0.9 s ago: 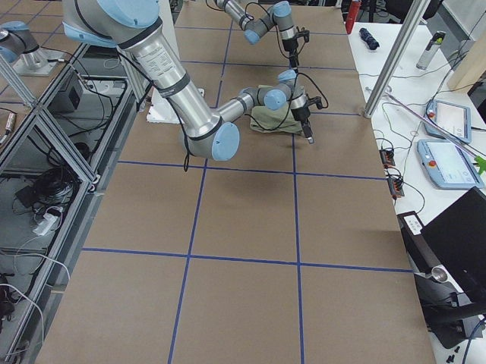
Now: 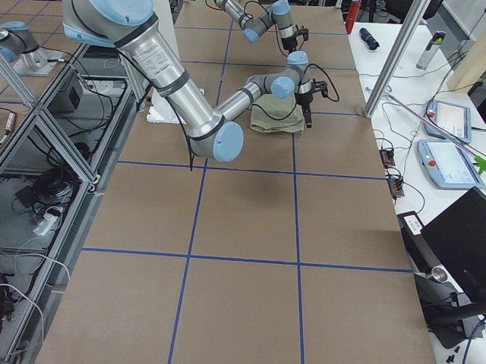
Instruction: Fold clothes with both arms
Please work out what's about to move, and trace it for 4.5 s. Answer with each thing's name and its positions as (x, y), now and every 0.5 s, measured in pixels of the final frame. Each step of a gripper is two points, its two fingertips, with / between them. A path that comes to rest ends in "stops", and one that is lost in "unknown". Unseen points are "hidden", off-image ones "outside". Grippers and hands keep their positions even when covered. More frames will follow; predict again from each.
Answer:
robot's left gripper: (296, 66)/(295, 73) (291, 43)/(288, 50) (292, 2)/(285, 11) outside outside outside stops
robot's right gripper: (306, 115)/(309, 126) (309, 116)/(312, 130) (315, 149)/(325, 166) (292, 200)/(300, 223) (273, 217)/(278, 242) (270, 218)/(274, 244) (268, 221)/(272, 246) (266, 221)/(269, 246) stops

